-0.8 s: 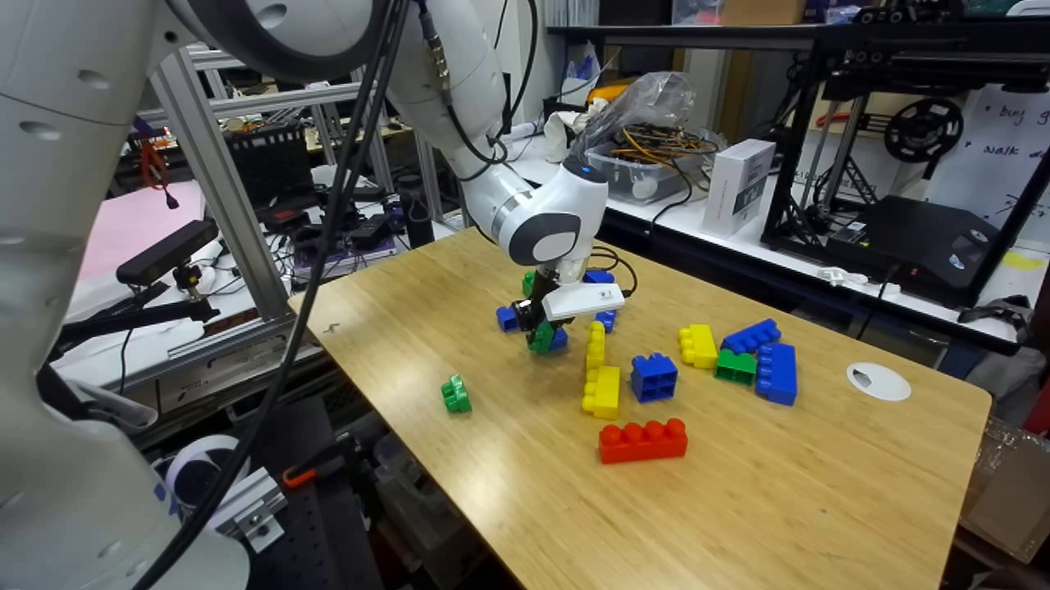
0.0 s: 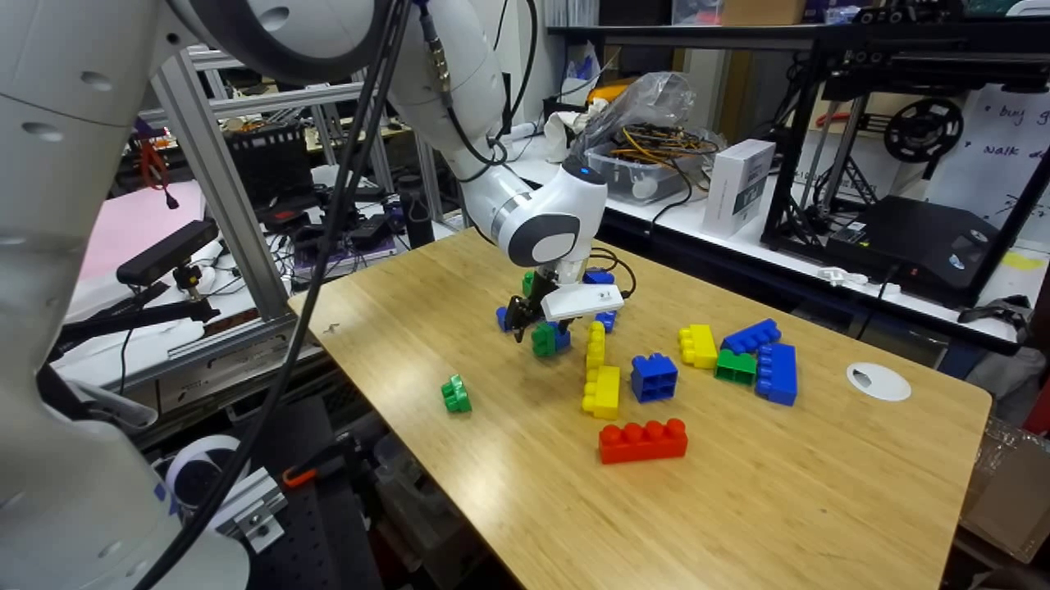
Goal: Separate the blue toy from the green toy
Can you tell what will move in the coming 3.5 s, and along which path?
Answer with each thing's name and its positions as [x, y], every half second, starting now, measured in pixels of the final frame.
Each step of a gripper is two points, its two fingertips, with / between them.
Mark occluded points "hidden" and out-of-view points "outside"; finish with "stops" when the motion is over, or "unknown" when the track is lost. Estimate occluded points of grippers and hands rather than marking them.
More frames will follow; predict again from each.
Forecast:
small green toy block: [543, 339] [527, 359] [512, 379] stops
small blue toy block: [556, 336] [547, 350] [538, 364] stops
gripper: [559, 331]/[520, 340] [545, 369]/[501, 367] [516, 385]/[470, 370] [523, 371]/[476, 354] [536, 338]/[487, 324] stops

